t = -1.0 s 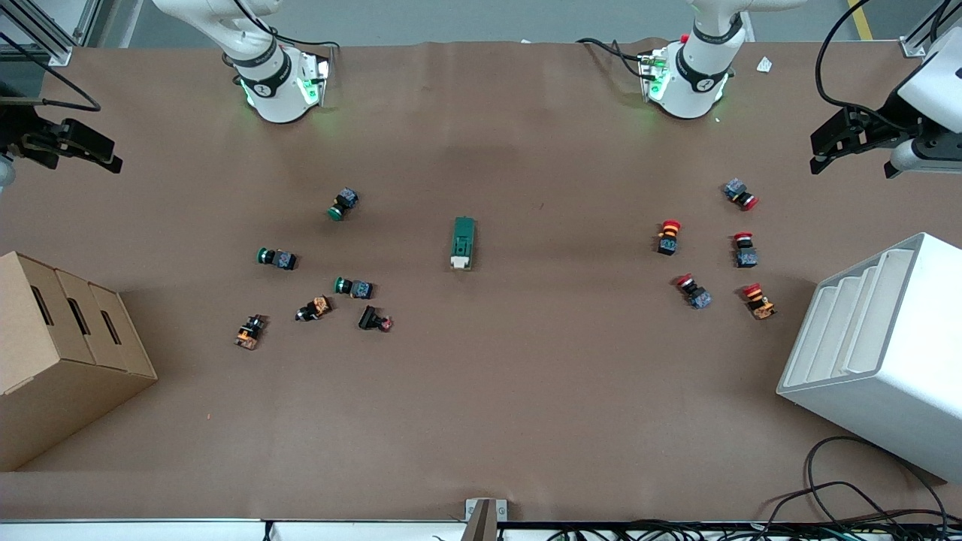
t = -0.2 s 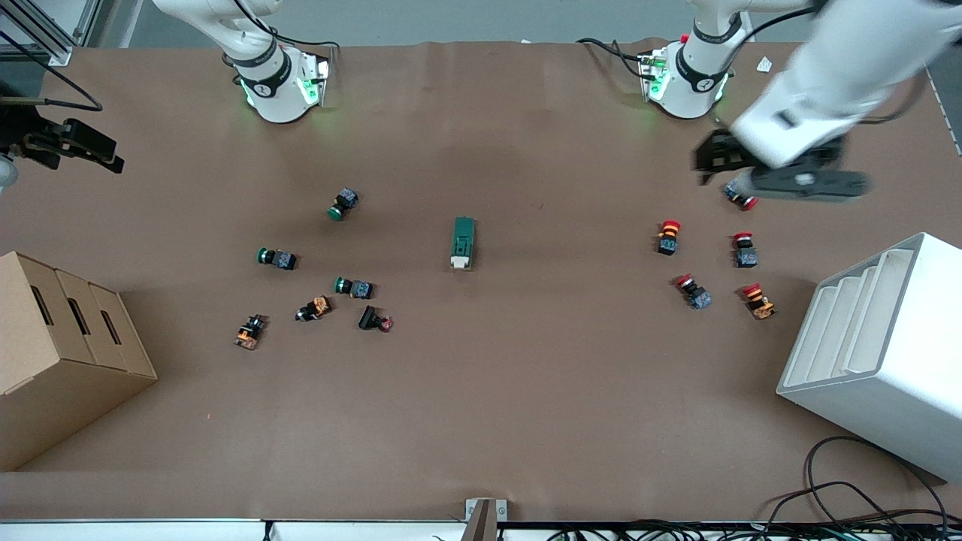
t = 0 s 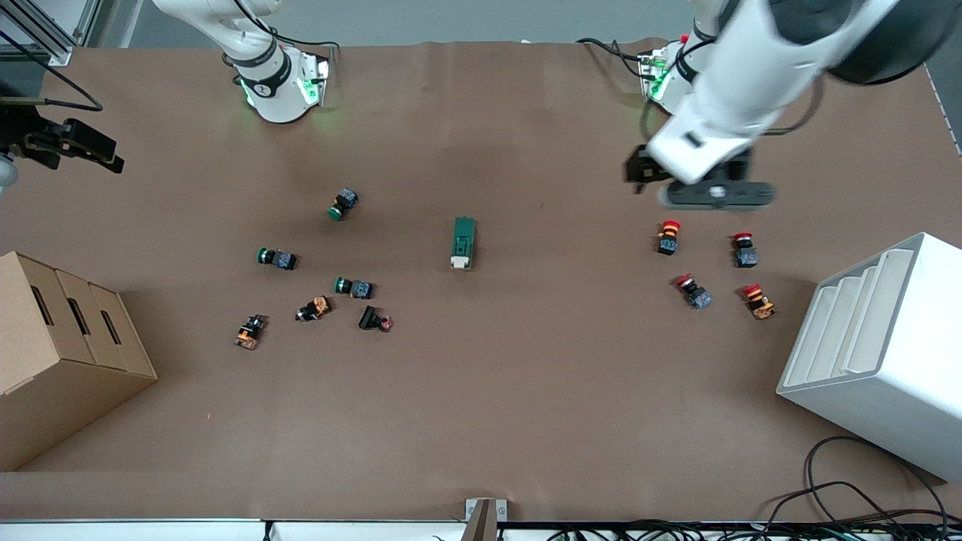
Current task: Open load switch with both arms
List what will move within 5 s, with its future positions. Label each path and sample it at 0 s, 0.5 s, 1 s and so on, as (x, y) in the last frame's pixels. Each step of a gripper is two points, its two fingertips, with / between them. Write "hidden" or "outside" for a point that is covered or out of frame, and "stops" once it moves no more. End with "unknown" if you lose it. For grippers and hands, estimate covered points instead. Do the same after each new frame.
robot's left gripper: (639, 189)/(698, 189) (519, 199)/(567, 187) (466, 216)/(504, 200) (451, 228)/(487, 217) (440, 231)/(476, 229) (450, 239)/(486, 238) stops
robot's right gripper: (61, 164)/(120, 167) (61, 164)/(120, 167) (59, 164)/(119, 167) (59, 172)/(118, 175) (83, 231)/(140, 233) (199, 242)/(248, 256) (320, 237)/(353, 269) (401, 244)/(416, 284) (457, 237)/(466, 275) (453, 231)/(461, 268) (452, 214)/(461, 251)

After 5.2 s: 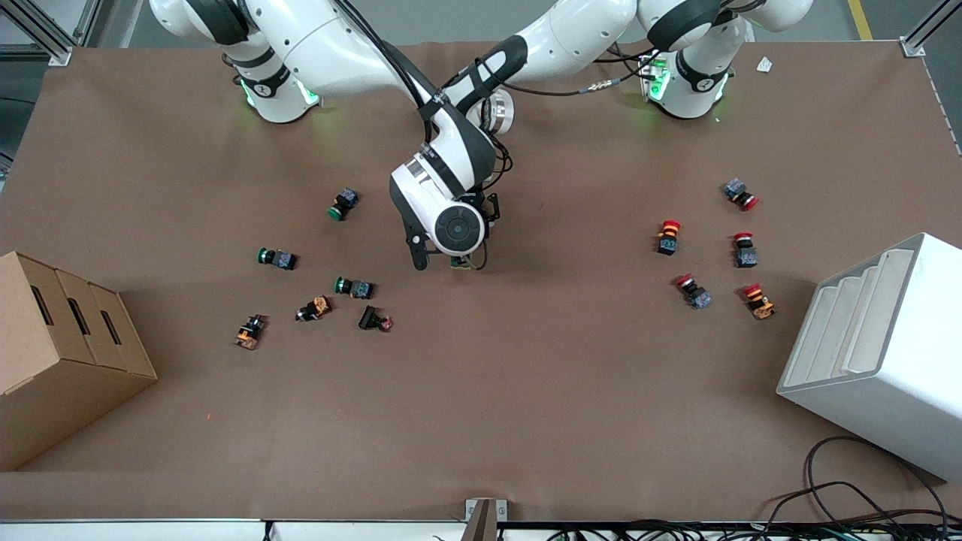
robot's left gripper: (450, 239)/(486, 238) (450, 239)/(486, 238) (450, 239)/(486, 238) (450, 239)/(486, 238) (450, 239)/(486, 238) (449, 239)/(486, 238) (439, 242)/(476, 236) (448, 255)/(494, 248) (573, 280)/(630, 272) (708, 286)/(771, 279) (784, 232)/(850, 227)
robot's right gripper: (451, 209)/(460, 246) (449, 201)/(461, 238) (449, 194)/(461, 231) (449, 192)/(462, 229) (445, 195)/(460, 231) (408, 226)/(431, 261) (309, 262)/(346, 289) (193, 274)/(240, 287) (88, 270)/(142, 270) (72, 268)/(128, 268) (75, 249)/(131, 248)

